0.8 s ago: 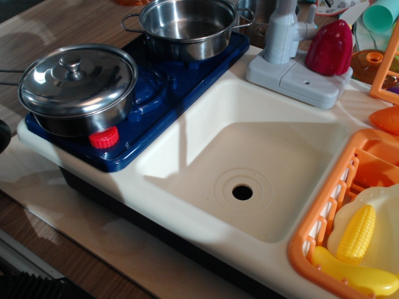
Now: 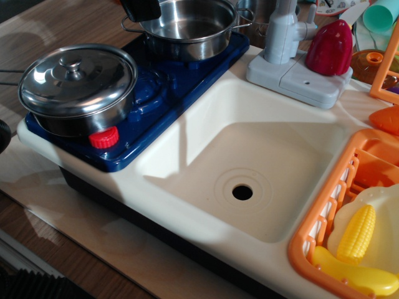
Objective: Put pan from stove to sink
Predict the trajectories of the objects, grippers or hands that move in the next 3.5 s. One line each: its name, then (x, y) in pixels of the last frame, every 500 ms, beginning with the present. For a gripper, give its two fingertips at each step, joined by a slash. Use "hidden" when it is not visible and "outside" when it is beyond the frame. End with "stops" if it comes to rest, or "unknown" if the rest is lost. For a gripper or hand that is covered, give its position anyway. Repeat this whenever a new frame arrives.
open steel two-handled pan: (188, 28) (188, 28) (188, 28) (187, 26) (184, 20) (171, 10) (204, 6) (219, 5)
lidded steel saucepan: (77, 89) (77, 89) (77, 89) (80, 83) (80, 81) (79, 84) stops
black robot gripper: (148, 20)/(158, 1) (153, 41)/(166, 3) (152, 54)/(167, 13) (157, 59)/(169, 26) (168, 58)/(175, 32) (169, 46)/(171, 22) (205, 29)/(206, 10) (240, 32)/(239, 14)

